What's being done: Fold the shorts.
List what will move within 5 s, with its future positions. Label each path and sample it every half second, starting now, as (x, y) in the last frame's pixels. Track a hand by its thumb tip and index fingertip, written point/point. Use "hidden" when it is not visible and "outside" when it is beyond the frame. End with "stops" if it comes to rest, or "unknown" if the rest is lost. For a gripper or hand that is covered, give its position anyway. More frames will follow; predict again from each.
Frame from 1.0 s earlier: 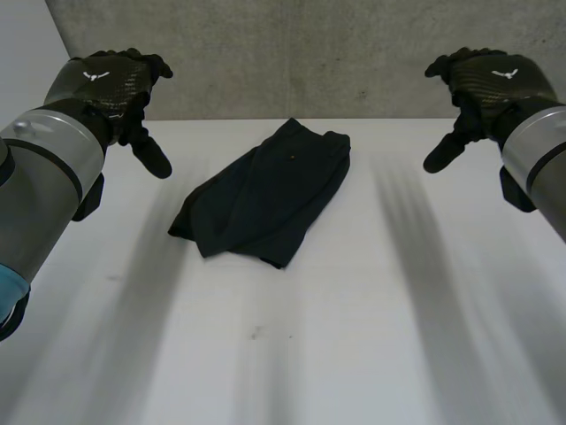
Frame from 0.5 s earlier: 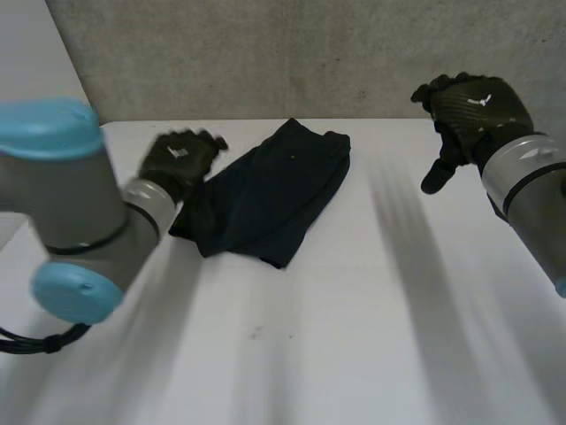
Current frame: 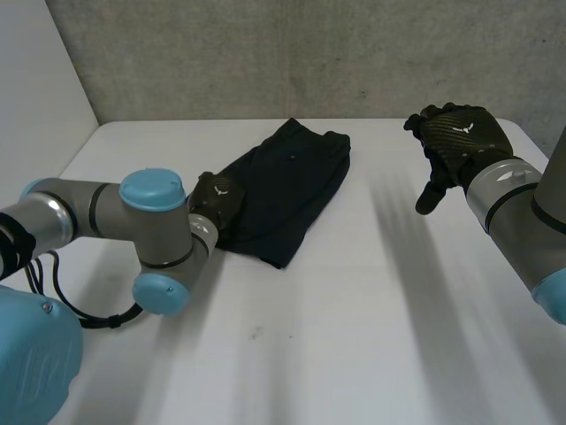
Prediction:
dark shorts: (267, 197) (250, 151) (248, 199) (246, 199) (253, 169) (269, 120) (266, 203) (269, 243) (270, 258) (272, 257) (284, 257)
left robot hand: (228, 228)/(233, 212) (193, 31)/(202, 4) (212, 75)/(228, 42) (212, 90)/(228, 55) (203, 93)/(221, 55) outside outside (180, 139)/(183, 57) (189, 251)/(206, 180) (205, 347)/(213, 315) (201, 317)/(208, 289)
right robot hand: (421, 210)/(407, 127) (402, 219)/(384, 140) (317, 226)/(310, 180) (317, 228)/(302, 149) (305, 190)/(301, 164) outside outside (367, 149)/(341, 78) (383, 234)/(358, 173) (391, 264)/(381, 243) (409, 263)/(401, 242)

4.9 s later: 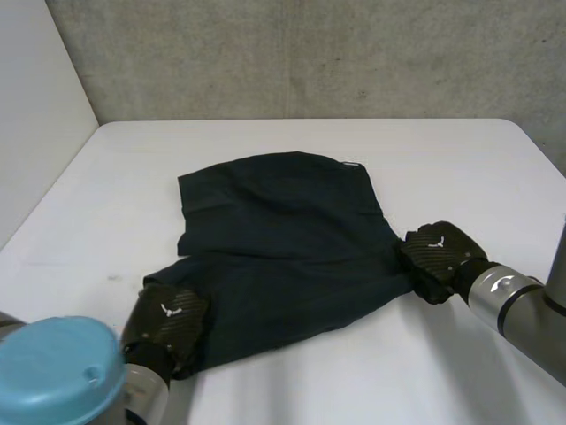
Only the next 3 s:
dark shorts: (279, 259) (308, 249) (330, 240) (325, 239) (320, 237) (325, 237) (356, 255)
left robot hand: (198, 335)/(205, 305) (213, 247)/(221, 222) (224, 183)/(234, 156) (216, 215)/(234, 162) (211, 264)/(233, 179) (218, 279)/(230, 188) (214, 270)/(223, 182)
right robot hand: (407, 271)/(398, 250) (420, 229)/(411, 212) (431, 204)/(421, 185) (435, 246)/(423, 200) (436, 285)/(419, 221) (426, 269)/(423, 239) (426, 182)/(414, 163)

